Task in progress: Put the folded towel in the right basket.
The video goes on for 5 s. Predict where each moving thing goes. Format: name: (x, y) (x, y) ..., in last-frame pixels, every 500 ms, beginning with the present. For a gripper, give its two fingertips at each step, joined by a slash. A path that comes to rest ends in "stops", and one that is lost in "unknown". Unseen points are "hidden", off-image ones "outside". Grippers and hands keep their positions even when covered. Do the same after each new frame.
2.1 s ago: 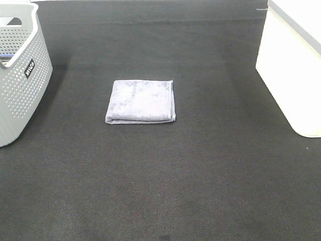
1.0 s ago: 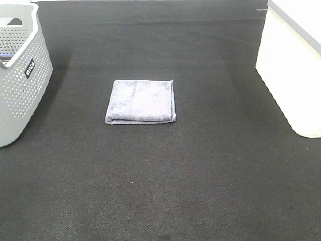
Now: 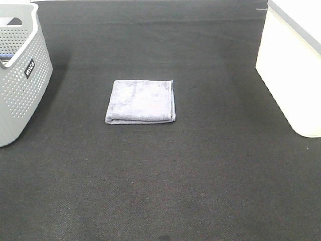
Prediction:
black robot gripper: outside outside outside outside outside outside outside (207, 24)/(235, 28) (188, 71)/(213, 77) (172, 91)/(193, 100) (159, 96)/(180, 104)

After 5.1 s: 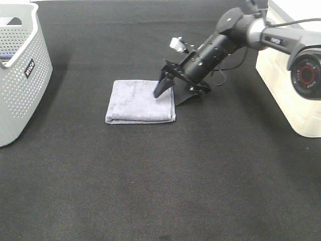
folded lavender towel: (141, 102) (141, 102) (153, 84) (190, 27) (266, 2) (316, 12) hidden hidden hidden hidden hidden
black robot gripper: (155, 97)/(176, 105) (161, 104)/(164, 105) (164, 81)/(166, 82) outside outside outside outside outside outside outside outside

